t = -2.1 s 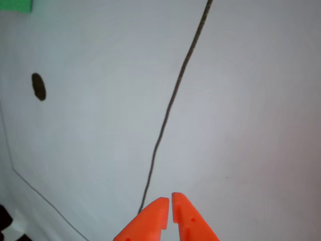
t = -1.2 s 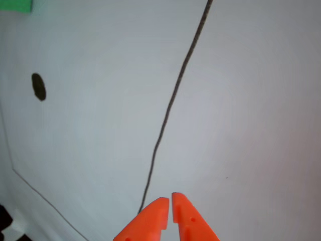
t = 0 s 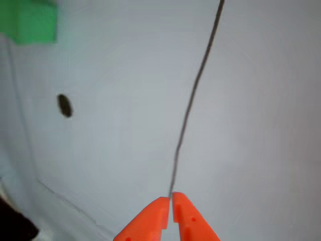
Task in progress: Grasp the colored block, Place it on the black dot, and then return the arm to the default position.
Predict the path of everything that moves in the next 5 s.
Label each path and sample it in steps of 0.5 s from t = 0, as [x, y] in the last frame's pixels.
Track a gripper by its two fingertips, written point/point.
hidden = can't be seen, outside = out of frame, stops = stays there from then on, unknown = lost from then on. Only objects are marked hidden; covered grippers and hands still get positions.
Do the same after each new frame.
green block: [28, 21] [66, 62] [104, 102] [138, 132] [158, 122] [185, 137] [160, 149] [132, 163] [99, 186] [95, 202] [113, 198]
orange gripper: [167, 198]/[175, 193] [166, 198]/[175, 193] [166, 198]/[175, 193] [166, 198]/[175, 193] [166, 198]/[175, 193] [166, 198]/[175, 193] [135, 195]/[175, 193] [95, 194]/[175, 193] [28, 205]/[175, 193] [26, 206]/[175, 193] [67, 196]/[175, 193]

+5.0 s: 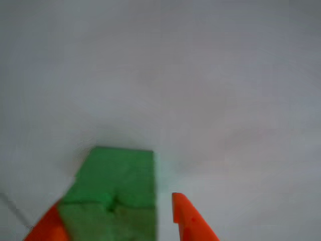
green block: [113, 198] [144, 197] [146, 197] [146, 197] [146, 197] [146, 197] [146, 197] [146, 197] [146, 197] [142, 197] [126, 195]
orange gripper: [67, 196]/[175, 193] [113, 192]/[175, 193] [116, 192]/[175, 193] [116, 192]/[175, 193] [116, 192]/[175, 193] [116, 192]/[175, 193] [116, 192]/[175, 193] [116, 192]/[175, 193] [116, 192]/[175, 193] [110, 192]/[175, 193] [60, 206]/[175, 193]

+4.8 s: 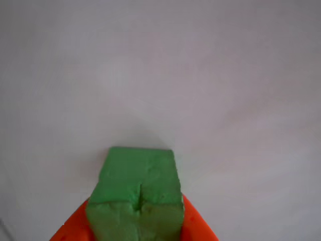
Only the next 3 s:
green block: [136, 197] [110, 193] [153, 129] [117, 113] [81, 98] [70, 108] [64, 111]
orange gripper: [100, 192]/[175, 193] [0, 226]/[175, 193] [0, 231]/[175, 193] [83, 215]/[175, 193] [166, 198]/[175, 193] stops

